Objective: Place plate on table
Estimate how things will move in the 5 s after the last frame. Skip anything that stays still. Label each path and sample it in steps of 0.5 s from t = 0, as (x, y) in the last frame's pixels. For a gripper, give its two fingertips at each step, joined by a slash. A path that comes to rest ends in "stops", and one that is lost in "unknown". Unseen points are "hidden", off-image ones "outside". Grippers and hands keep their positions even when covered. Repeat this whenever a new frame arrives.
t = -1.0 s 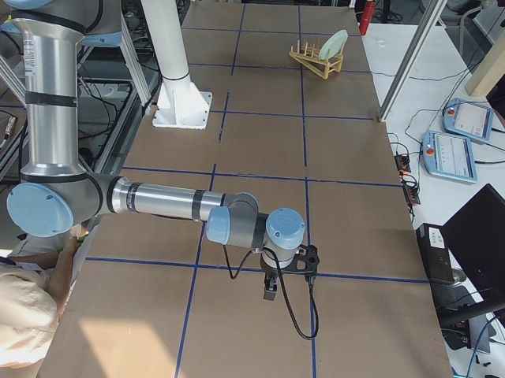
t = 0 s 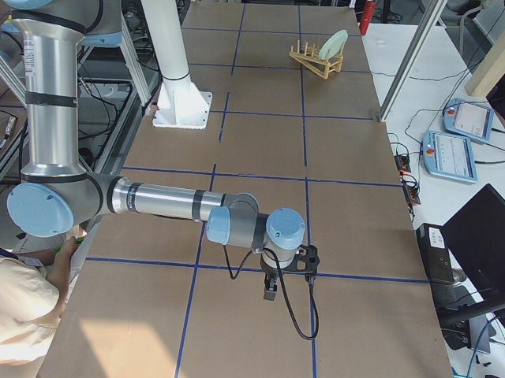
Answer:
pale green plate: (333, 45) (333, 45) (333, 45) (333, 45) (333, 45) (333, 43) (335, 33) (333, 20) (310, 47) (288, 74) (275, 81)
right gripper: outside outside outside (335, 24)/(346, 17) (336, 29)/(346, 25) (339, 30)/(346, 28) (343, 19)/(346, 18) (344, 7)/(346, 6) (323, 40)/(325, 40) (301, 74)/(305, 75) (285, 87)/(288, 89)

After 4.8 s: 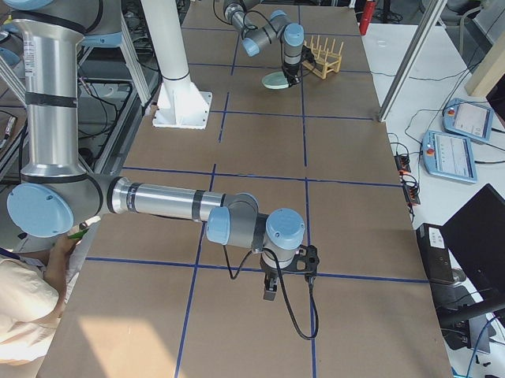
right gripper: (289, 84)/(291, 86) (279, 91)/(282, 94) (289, 66)/(291, 68) (300, 36)/(302, 38) (309, 11)/(312, 13) outside outside outside outside outside outside

